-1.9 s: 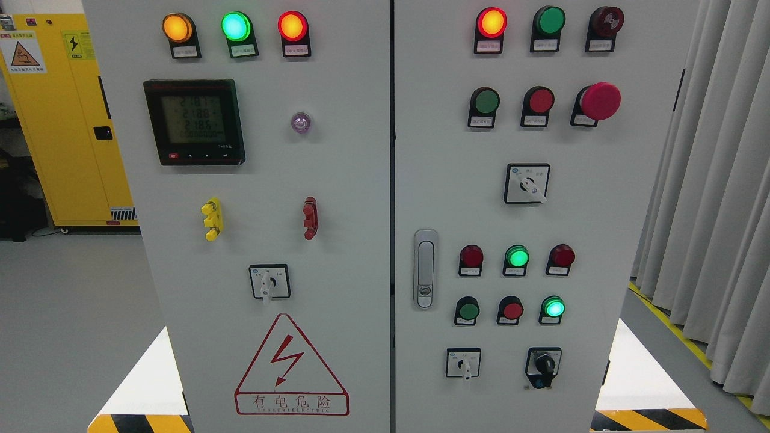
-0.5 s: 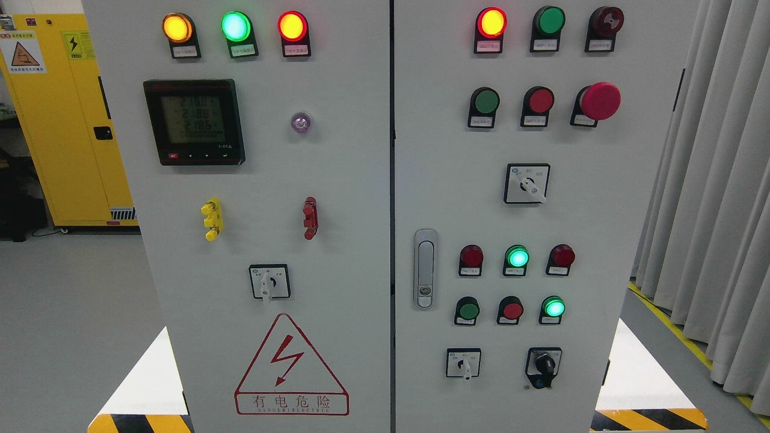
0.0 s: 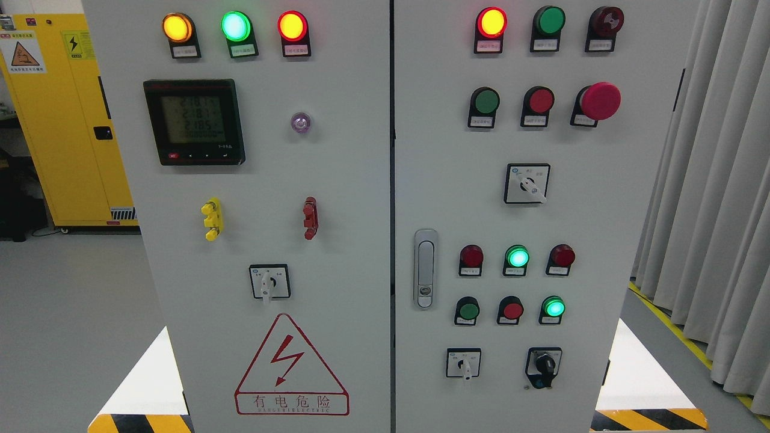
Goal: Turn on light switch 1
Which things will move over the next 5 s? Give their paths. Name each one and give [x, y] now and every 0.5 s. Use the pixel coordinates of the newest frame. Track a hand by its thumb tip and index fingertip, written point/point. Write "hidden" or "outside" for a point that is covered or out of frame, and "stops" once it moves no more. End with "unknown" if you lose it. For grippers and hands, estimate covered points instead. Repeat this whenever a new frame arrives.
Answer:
grey robot hand: outside outside outside [241, 431]/[226, 432] [247, 389]/[237, 393] [255, 345]/[246, 352] [260, 318]/[249, 328] [265, 302]/[250, 314] [267, 293]/[250, 306] [267, 290]/[251, 303] [269, 289]/[256, 303]

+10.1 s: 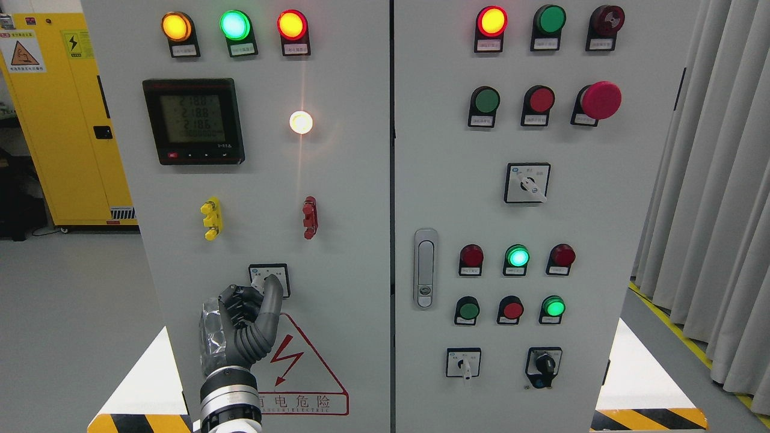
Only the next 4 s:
grey robot hand: [272, 277]/[261, 297] [277, 276]/[264, 299] [272, 283]/[262, 304] [260, 317]/[251, 333] outside outside outside outside outside

